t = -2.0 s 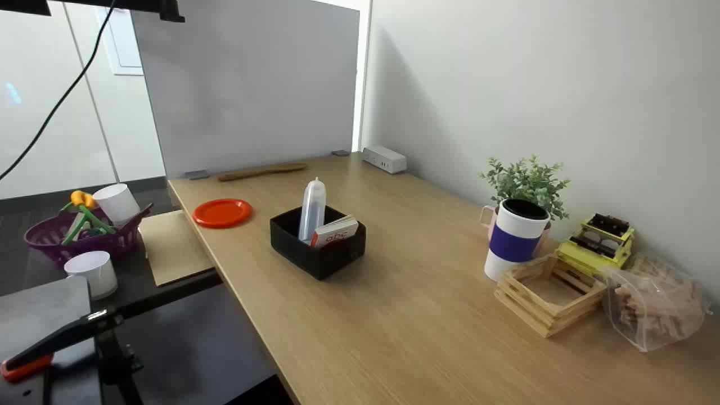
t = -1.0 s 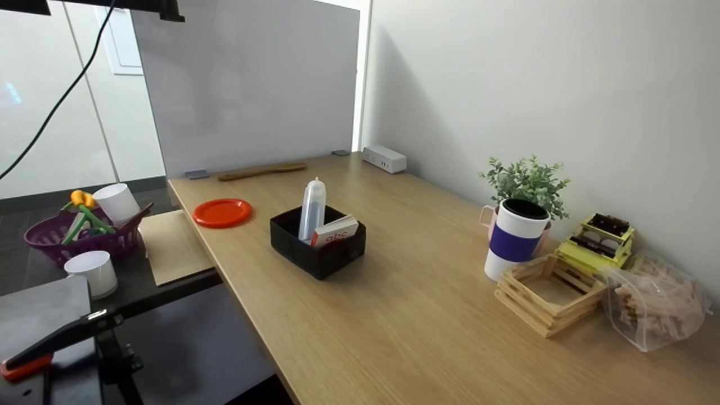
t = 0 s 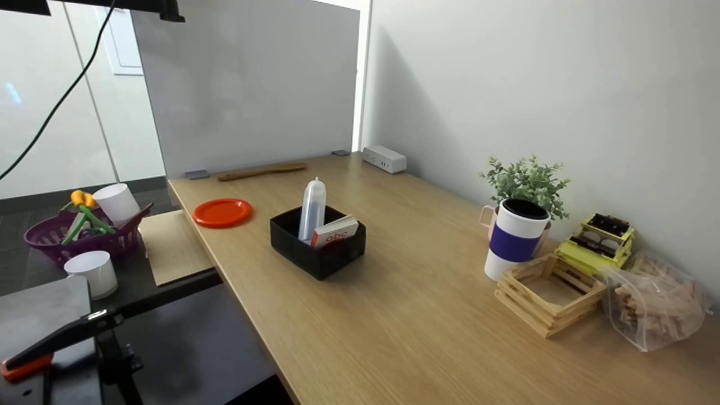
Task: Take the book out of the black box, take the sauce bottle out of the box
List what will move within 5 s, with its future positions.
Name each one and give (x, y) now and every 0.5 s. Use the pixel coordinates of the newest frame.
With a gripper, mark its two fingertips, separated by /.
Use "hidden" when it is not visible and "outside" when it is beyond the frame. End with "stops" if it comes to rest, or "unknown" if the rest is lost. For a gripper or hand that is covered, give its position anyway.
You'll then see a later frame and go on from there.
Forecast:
gripper: outside outside outside outside outside outside outside outside (375, 54)/(321, 27) (377, 83)/(327, 56) (372, 103)/(334, 69)

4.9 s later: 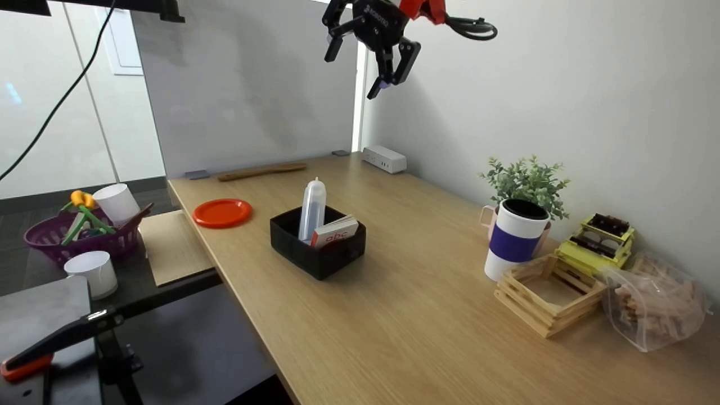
gripper: (371, 97)/(332, 64) (373, 146)/(346, 112) (371, 151)/(344, 117) (371, 169)/(349, 136) (363, 198)/(343, 167) (364, 197)/(344, 166) (359, 209)/(342, 179) (341, 238)/(330, 207) (326, 239)/(314, 207) (329, 242)/(313, 212) (331, 246)/(316, 220)

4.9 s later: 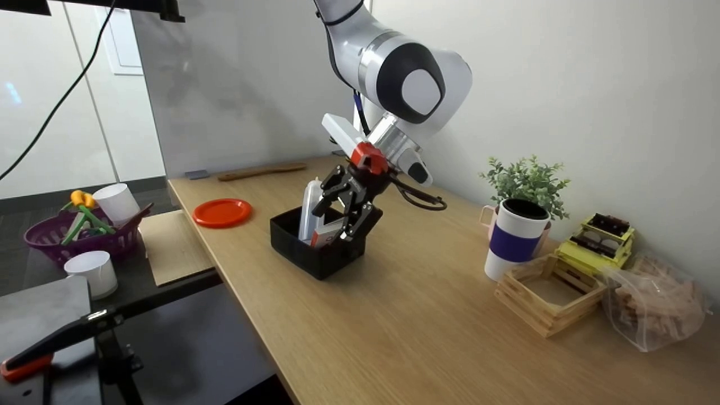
abc book: (335, 241) (335, 241) (335, 239) (335, 234) (335, 220) (337, 206) (348, 214) (353, 228) (338, 250) stops
gripper: (333, 247)/(316, 217) (326, 239)/(317, 225) (323, 232)/(321, 227) (323, 228)/(320, 224) (323, 212)/(320, 208) (321, 194)/(319, 191) (325, 191)/(324, 188) (336, 215)/(334, 212) (317, 233)/(315, 229) (310, 233)/(307, 231) (332, 229)/(328, 227)

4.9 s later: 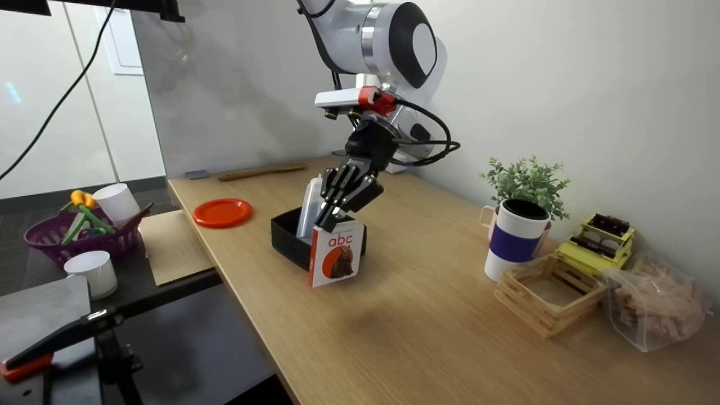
abc book: (336, 253) (357, 246) (364, 250) (366, 254) stops
gripper: (324, 231)/(320, 229) (350, 229)/(345, 227) (355, 240)/(351, 237) (356, 242)/(352, 239) (360, 244)/(348, 234) (369, 240)/(346, 221) (364, 219)/(339, 201) (342, 207)/(309, 189) (323, 209)/(286, 187) (333, 209)/(295, 188) (347, 196)/(309, 181)

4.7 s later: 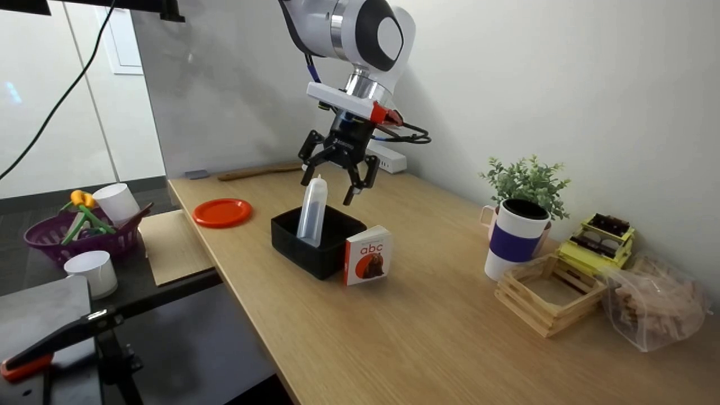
translucent sauce bottle: (312, 214) (312, 214) (312, 214) (312, 214) (312, 214) (312, 214) (312, 214) (312, 214) (312, 214) (314, 202) (316, 182)
gripper: (344, 205)/(306, 187) (346, 192)/(308, 179) (337, 190)/(302, 177) (332, 192)/(298, 180) (331, 191)/(297, 179) (330, 194)/(296, 182) (329, 197)/(296, 186) (328, 199)/(300, 189) (323, 198)/(305, 192) (326, 188)/(307, 183) (327, 168)/(308, 164)

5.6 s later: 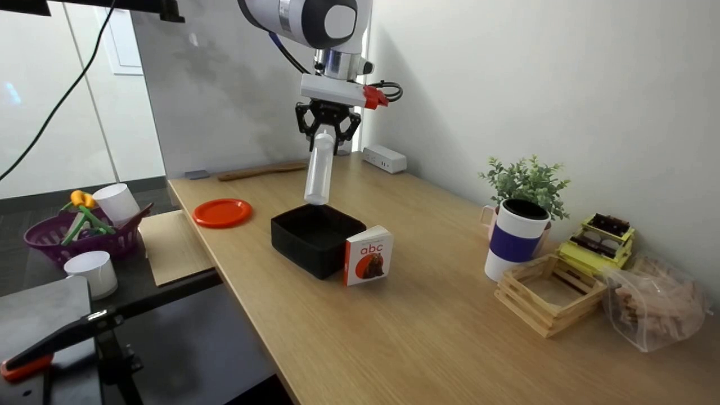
translucent sauce bottle: (321, 168) (344, 163) (357, 150) (356, 152) (356, 150) (348, 156) (344, 164) (339, 171) (337, 176) (341, 184) (343, 188)
gripper: (334, 152)/(314, 150) (365, 148)/(345, 142) (373, 124)/(353, 121) (371, 131)/(352, 131) (370, 130)/(352, 130) (358, 139)/(341, 136) (355, 143)/(338, 140) (353, 155)/(336, 151) (351, 157)/(334, 153) stops

